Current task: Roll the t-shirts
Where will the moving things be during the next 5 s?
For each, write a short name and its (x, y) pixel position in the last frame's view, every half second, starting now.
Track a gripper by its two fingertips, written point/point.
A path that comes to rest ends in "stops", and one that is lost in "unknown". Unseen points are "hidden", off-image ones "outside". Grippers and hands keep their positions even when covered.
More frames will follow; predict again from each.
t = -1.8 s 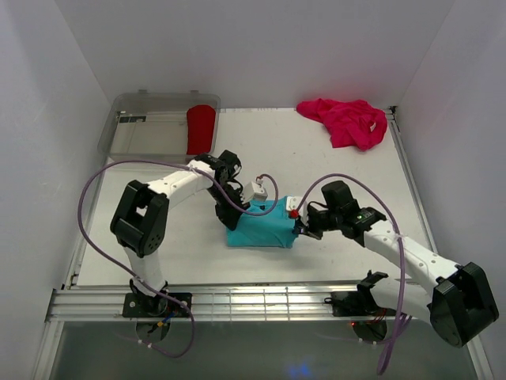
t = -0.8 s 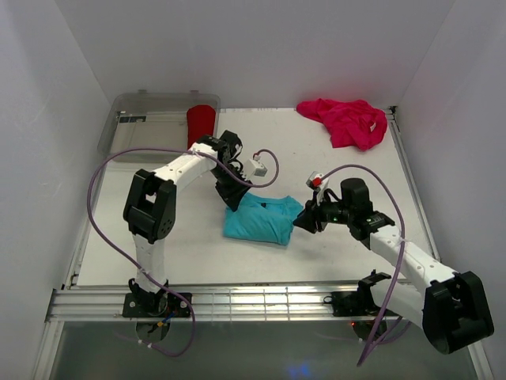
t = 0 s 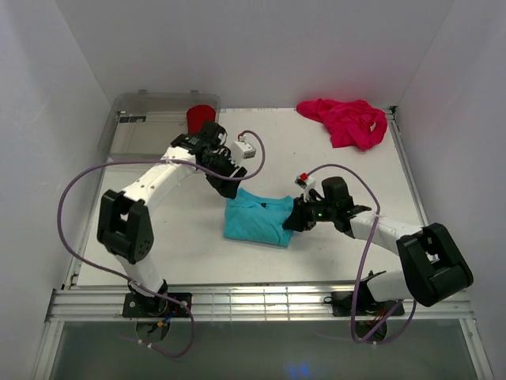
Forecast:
robot's left gripper: (226, 186)/(236, 198) (218, 215)/(229, 224) (230, 221)/(230, 221) (230, 221)/(230, 221) (229, 221)/(229, 221) (225, 219)/(225, 219) (226, 218)/(226, 218) (230, 212)/(230, 212) (228, 205)/(232, 208) (234, 205)/(237, 217) (235, 223)/(230, 243)
robot's right gripper: (283, 225)/(285, 223) (282, 220)/(285, 218) (289, 228)/(294, 225) (287, 244)/(292, 241) (285, 242)/(285, 242) (294, 240)/(294, 240) (294, 241)/(297, 239) (269, 216)/(270, 214) (268, 224)/(270, 223) (270, 218)/(272, 217) (270, 217)/(271, 217)

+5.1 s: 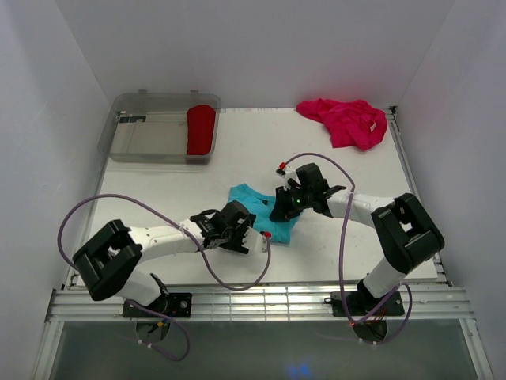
turquoise t-shirt: (260, 217) (264, 214) (263, 215) (252, 234) (249, 236) (250, 236) (248, 230) stops
robot's left gripper: (237, 216)/(233, 236) (237, 219)/(237, 219) (239, 224)/(239, 224) (234, 245)/(234, 245) (230, 245)/(230, 245) (230, 237)/(229, 241) (222, 217)/(225, 226) (214, 215)/(221, 221) (222, 226)/(222, 226) stops
robot's right gripper: (270, 217)/(271, 217) (271, 214)/(272, 213) (289, 215)/(294, 209) (282, 238)/(286, 222) (277, 243)/(279, 225) (277, 231)/(278, 229) (272, 221)/(272, 221) (269, 220)/(271, 216) (271, 216)/(275, 213) (282, 213)/(288, 207) (277, 228)/(282, 222)

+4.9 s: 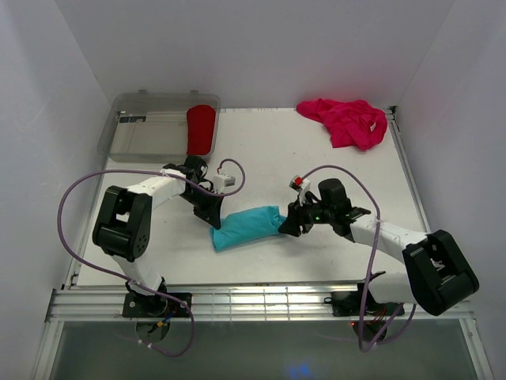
turquoise t-shirt: (248, 227) (247, 226) (249, 225) (248, 224) (248, 222) (252, 216) (254, 215) stops
robot's left gripper: (220, 227)/(220, 227) (218, 225)/(218, 225) (215, 219)/(215, 219) (217, 217)/(217, 217) (218, 213)/(218, 213) (220, 206)/(220, 206) (220, 187)/(226, 194) (235, 99)/(247, 130) (255, 203)/(257, 228) (254, 206)/(254, 230) (253, 202)/(254, 225)
robot's right gripper: (278, 229)/(284, 223) (278, 222)/(278, 222) (287, 229)/(287, 229) (281, 215)/(287, 210) (274, 214)/(274, 214) (280, 210)/(280, 210) (283, 212)/(283, 212) (282, 207)/(282, 207) (281, 207)/(281, 207) (282, 208)/(282, 208) (282, 203)/(284, 203)

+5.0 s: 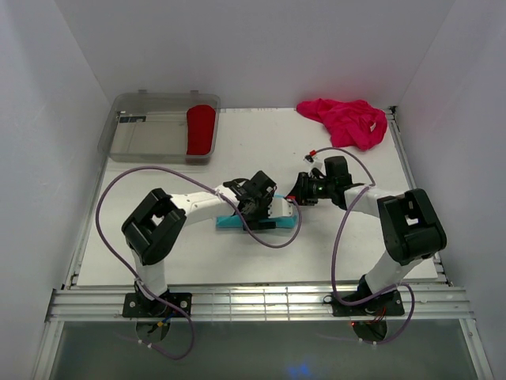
turquoise t-shirt: (256, 213) (256, 208) (254, 197) (253, 204) (254, 217) (253, 219) (251, 216) (251, 211) (249, 195) (238, 151) (158, 97)
robot's left gripper: (253, 202)/(254, 225) (254, 208)/(255, 216) (251, 196)/(254, 201) (250, 206)/(252, 210) (249, 210)/(255, 227) (248, 202)/(255, 225) (249, 200)/(257, 221) (247, 204)/(255, 220) (249, 207)/(253, 213) (237, 142)/(243, 146) (148, 103)/(156, 103)
robot's right gripper: (283, 201)/(285, 202) (297, 182)/(305, 182) (309, 186)/(317, 186) (312, 187)/(321, 188) (311, 194)/(319, 193) (310, 200)/(318, 200) stops

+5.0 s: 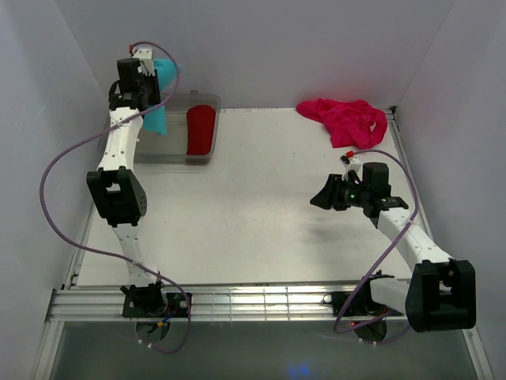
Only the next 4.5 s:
turquoise t-shirt: (157, 93) (169, 137) (175, 137) (176, 136) (178, 136) stops
robot's left gripper: (152, 95)/(160, 95) (167, 141)/(174, 141) (178, 141)/(193, 138) (174, 138)/(192, 133) (143, 122)/(153, 120) (162, 152)/(171, 151) (154, 140)/(167, 140) (129, 113)/(150, 115) (135, 189)/(159, 194) (138, 196)/(165, 203)
robot's right gripper: (311, 201)/(319, 200) (312, 202)/(321, 202) (313, 202)/(322, 203) (313, 203)/(322, 203) (313, 203)/(322, 203) (313, 208)/(322, 208) (313, 208)/(322, 208) (320, 202)/(330, 201) (329, 213)/(341, 212) (332, 211)/(345, 210)

